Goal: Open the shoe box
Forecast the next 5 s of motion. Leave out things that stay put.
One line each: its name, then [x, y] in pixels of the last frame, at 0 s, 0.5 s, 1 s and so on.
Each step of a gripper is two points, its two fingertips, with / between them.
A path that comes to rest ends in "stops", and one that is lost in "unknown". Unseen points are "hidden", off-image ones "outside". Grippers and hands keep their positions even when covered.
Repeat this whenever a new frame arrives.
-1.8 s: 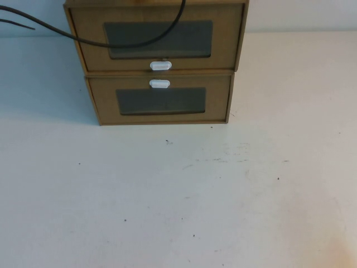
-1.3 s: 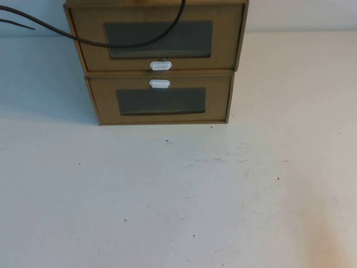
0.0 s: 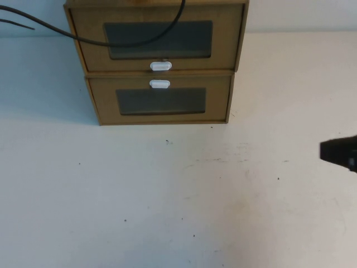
brown cardboard shoe box drawer with window and white handle: [158, 37] [160, 41] [160, 44] stops
right gripper: outside [201, 163]/[199, 167] [183, 125]/[181, 132] [167, 95]/[166, 104] [160, 77]/[159, 91] [162, 69]/[161, 84] [164, 66]/[163, 82] [166, 64]/[164, 80] [166, 63]/[165, 79] [166, 64]/[164, 79] [167, 67]/[165, 78]

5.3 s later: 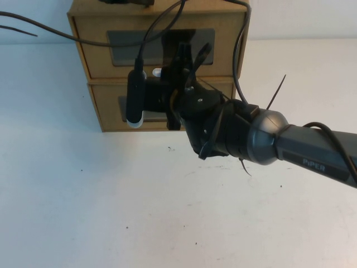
brown cardboard shoe box drawer with window and white handle: [161, 45] [161, 45] [161, 45] [162, 50] [164, 63] [166, 82] [168, 97] [168, 94] [163, 95] stops
right gripper: [166, 69]/[165, 76] [165, 69]/[163, 75] [165, 69]/[164, 75] [167, 79]/[166, 85] [171, 105]/[170, 111] [175, 142]/[173, 149] [175, 171]/[173, 178] [179, 164]/[177, 176] [187, 180]/[183, 194] [220, 180]/[213, 203] outside

